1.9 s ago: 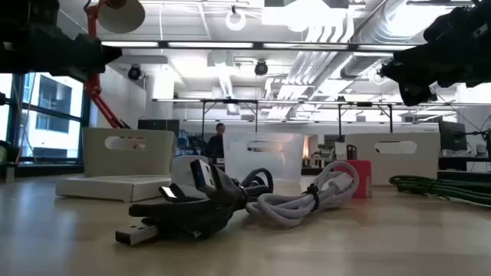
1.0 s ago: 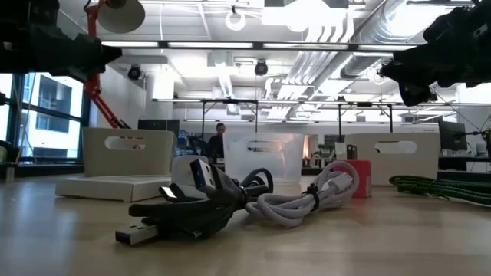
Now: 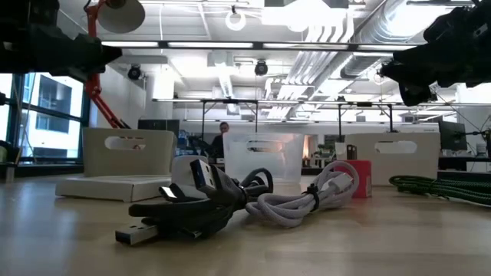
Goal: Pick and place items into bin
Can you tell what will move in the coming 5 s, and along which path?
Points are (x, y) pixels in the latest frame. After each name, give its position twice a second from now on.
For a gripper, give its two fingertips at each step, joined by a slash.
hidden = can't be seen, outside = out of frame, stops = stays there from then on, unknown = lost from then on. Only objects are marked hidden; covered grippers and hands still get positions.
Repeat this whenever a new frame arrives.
robot's left gripper: (117, 40)/(98, 36) (116, 41)/(96, 31) (121, 47)/(106, 34) (121, 46)/(106, 34) (121, 46)/(106, 34) (121, 46)/(106, 34) (122, 45)/(107, 36) (125, 43)/(116, 46) (115, 20)/(97, 13) outside (118, 9)/(89, 2)
robot's right gripper: (393, 61)/(383, 72) (393, 61)/(382, 72) (383, 68)/(377, 79) (383, 67)/(377, 79) (383, 67)/(377, 79) (383, 67)/(377, 79) (377, 69)/(374, 77) (374, 70)/(373, 81) outside/(396, 1) outside (355, 86)/(347, 93)

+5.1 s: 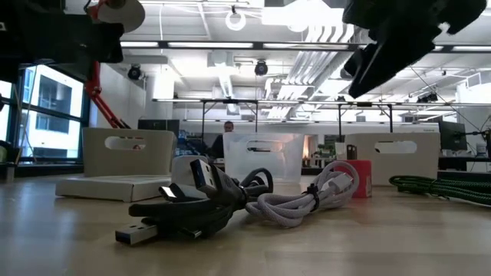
robot's left gripper: (118, 12)/(88, 4) (118, 12)/(89, 4) (118, 13)/(89, 5) (118, 17)/(89, 10) (121, 19)/(93, 12) (122, 20)/(94, 13) (122, 20)/(94, 13) (122, 21)/(94, 15) (121, 25)/(94, 18) stops
robot's right gripper: (362, 87)/(352, 95) (375, 122)/(362, 126) (374, 139)/(367, 145) (365, 169)/(363, 171) (351, 164)/(353, 166) (350, 187)/(351, 187) (347, 186)/(349, 186) stops

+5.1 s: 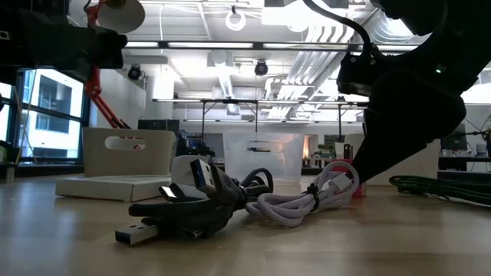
red wall charger: (348, 178) (346, 170) (339, 125) (345, 53) (378, 62) (381, 92) (377, 115) (371, 125) (369, 125) hidden hidden
robot's left gripper: (122, 25)/(94, 19) (122, 25)/(94, 19) (121, 25)/(94, 18) (121, 25)/(94, 18) (122, 25)/(94, 19) (124, 26)/(98, 20) (126, 27)/(101, 21) (128, 28)/(104, 23) (128, 29)/(104, 23) (128, 29)/(104, 23) (114, 19)/(82, 10)
robot's right gripper: (346, 185)/(348, 184) (345, 185)/(347, 184) (334, 127)/(335, 133) (346, 48)/(346, 58) (376, 67)/(379, 70) (379, 98)/(385, 96) (369, 127)/(376, 126) (363, 126)/(370, 125) (363, 131)/(372, 131) (343, 115)/(348, 119) (339, 71)/(335, 81)

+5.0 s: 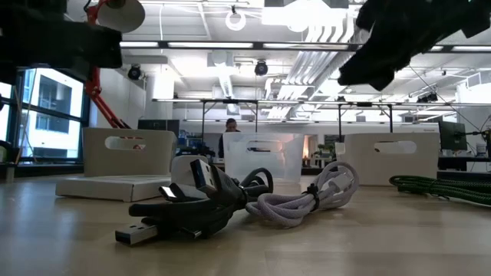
white power adapter: (193, 176) (193, 176) (193, 176) (194, 176) (198, 176) (203, 176) (221, 177) (239, 177) (257, 178) (264, 178) (270, 179)
robot's left gripper: (114, 19)/(82, 10) (106, 15)/(68, 15) (170, 42)/(129, 60) (205, 118)/(170, 137) (208, 127)/(169, 145) (216, 133)/(180, 150) (218, 156)/(183, 171) (224, 155)/(205, 164) (249, 134)/(230, 143) (253, 121)/(233, 130) (190, 81)/(151, 93)
robot's right gripper: (339, 71)/(335, 81) (333, 44)/(326, 58) (337, 27)/(325, 45) (360, 19)/(344, 37) (363, 19)/(348, 37) (363, 18)/(348, 36) (365, 16)/(350, 35) (365, 21)/(350, 38) (365, 28)/(351, 45) (342, 69)/(329, 78) (287, 112)/(275, 115)

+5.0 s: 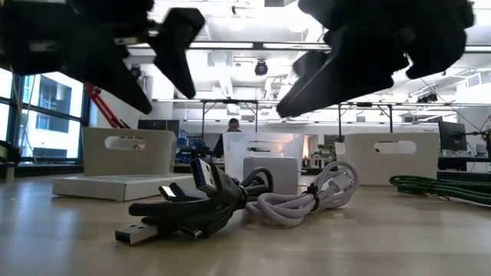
white power adapter: (270, 179) (270, 179) (270, 179) (268, 179) (269, 179) (270, 179) (270, 179) (273, 178) (280, 171) (285, 138) (324, 88)
robot's left gripper: (190, 81)/(151, 93) (165, 60)/(118, 75) (165, 61)/(119, 75) (166, 61)/(120, 75) (166, 61)/(120, 75) (166, 61)/(120, 76) (166, 61)/(120, 75) (166, 61)/(120, 75) (168, 60)/(123, 76) (165, 64)/(121, 80) (165, 66)/(123, 83)
robot's right gripper: (287, 112)/(275, 115) (279, 148)/(269, 148) (275, 173)/(267, 170) (270, 170)/(265, 168) (274, 172)/(267, 170) (275, 173)/(269, 171) (275, 173)/(269, 172) (280, 175)/(274, 173) (287, 168)/(281, 166) (289, 138)/(283, 137) (328, 74)/(324, 74)

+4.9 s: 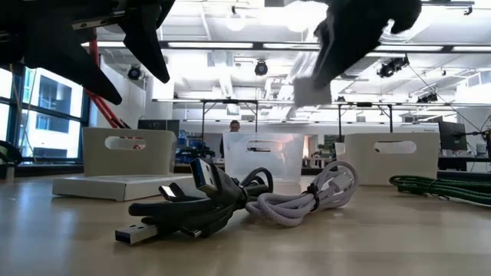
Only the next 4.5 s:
white power adapter: (312, 91) (373, 77) (388, 121) (382, 138) (386, 147) hidden hidden hidden hidden hidden
robot's left gripper: (164, 66)/(121, 83) (166, 65)/(125, 82) (169, 63)/(131, 81) (171, 62)/(134, 81) (171, 62)/(134, 81) (171, 62)/(135, 81) (171, 62)/(134, 81) (206, 12)/(149, 35) (241, 71)/(194, 98) (239, 73)/(192, 100)
robot's right gripper: (318, 85)/(314, 85) (376, 75)/(375, 73) (389, 119)/(390, 114) (374, 135)/(376, 131) (378, 143)/(380, 140) (375, 143)/(379, 139) (369, 134)/(375, 128) (359, 84)/(362, 88) (373, 45)/(365, 60) (438, 97)/(419, 112)

